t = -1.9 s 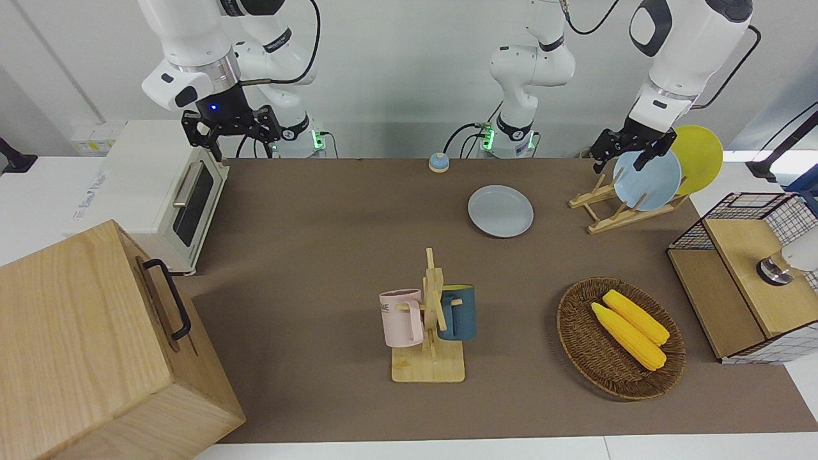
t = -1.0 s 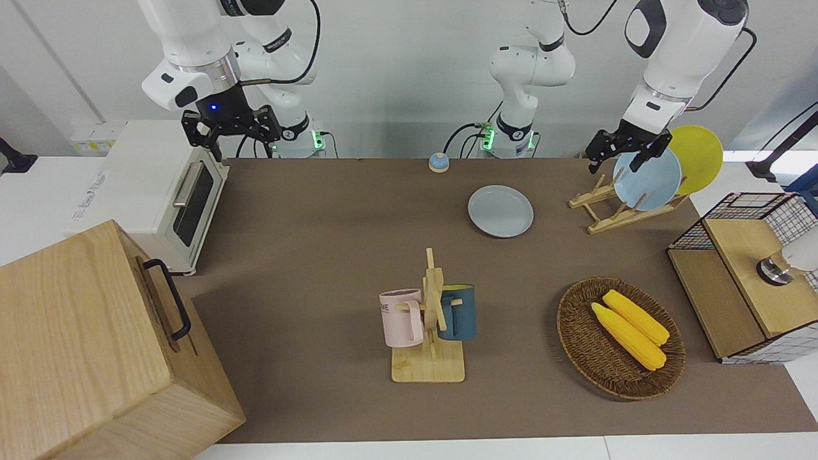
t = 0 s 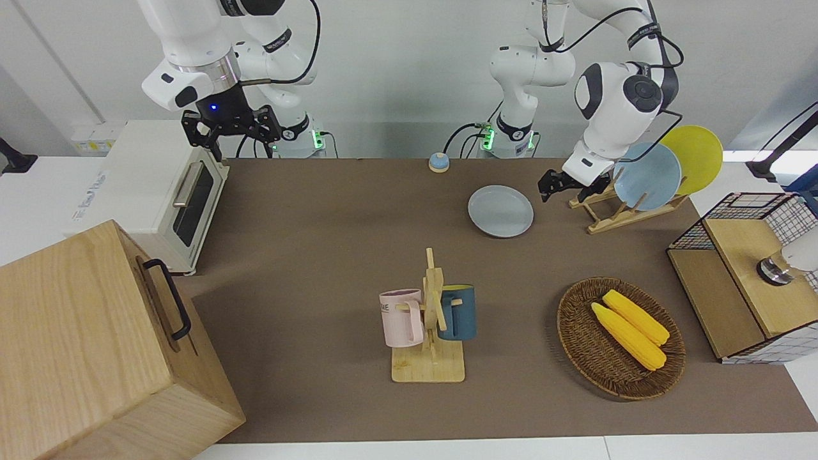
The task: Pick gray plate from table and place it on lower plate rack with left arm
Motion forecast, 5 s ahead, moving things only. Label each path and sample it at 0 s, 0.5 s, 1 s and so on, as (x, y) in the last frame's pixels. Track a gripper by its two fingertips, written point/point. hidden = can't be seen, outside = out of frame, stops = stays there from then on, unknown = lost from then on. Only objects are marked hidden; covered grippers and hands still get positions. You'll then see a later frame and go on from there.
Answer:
gray plate: (500, 211) (500, 211) (500, 211) (500, 211) (500, 211) (500, 211) (500, 211) (501, 211) (505, 213) (510, 211) (521, 206)
right gripper: (543, 201)/(580, 202) (530, 201)/(565, 199) (523, 201)/(554, 198) (519, 202)/(548, 198) (518, 206)/(541, 202) (518, 210)/(531, 206) (521, 209)/(525, 208) (524, 208)/(527, 210) (530, 208)/(533, 210) (537, 205)/(540, 207) (549, 198)/(551, 201)

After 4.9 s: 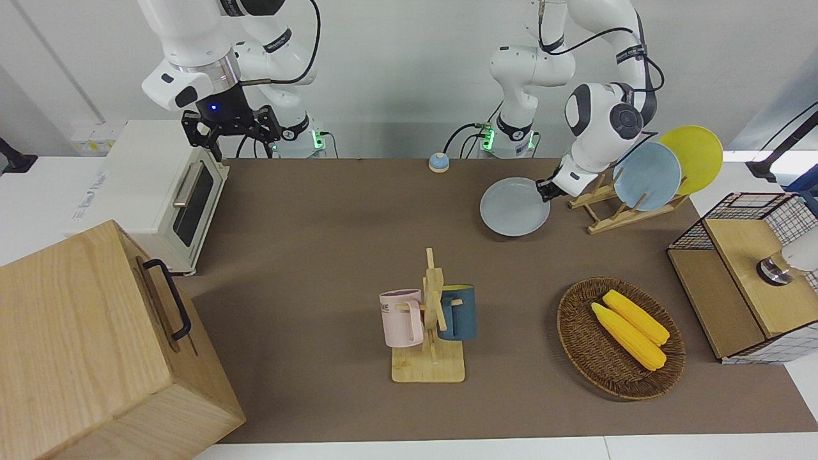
gray plate: (515, 207) (561, 196) (602, 186) (612, 184) (611, 185) (611, 187) stops
right gripper: (543, 199)/(546, 202) (584, 192)/(587, 196) (619, 187)/(622, 191) (618, 192)/(622, 196) (611, 196)/(615, 198) (606, 199)/(609, 201) (601, 202)/(605, 203) (597, 204)/(601, 205) (592, 208)/(602, 206) (589, 208)/(609, 204) (590, 206)/(620, 201)

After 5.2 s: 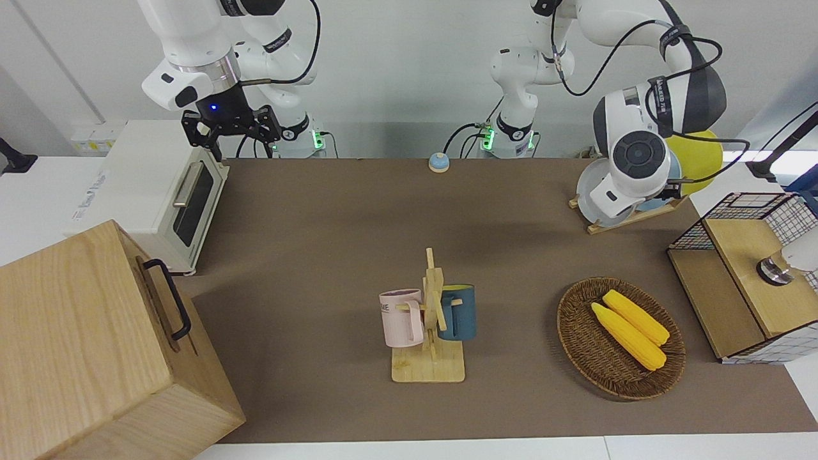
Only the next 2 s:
right gripper: (592, 204)/(626, 201) (586, 188)/(635, 186) (579, 178)/(624, 175) (580, 166)/(624, 164) (582, 156)/(624, 155)

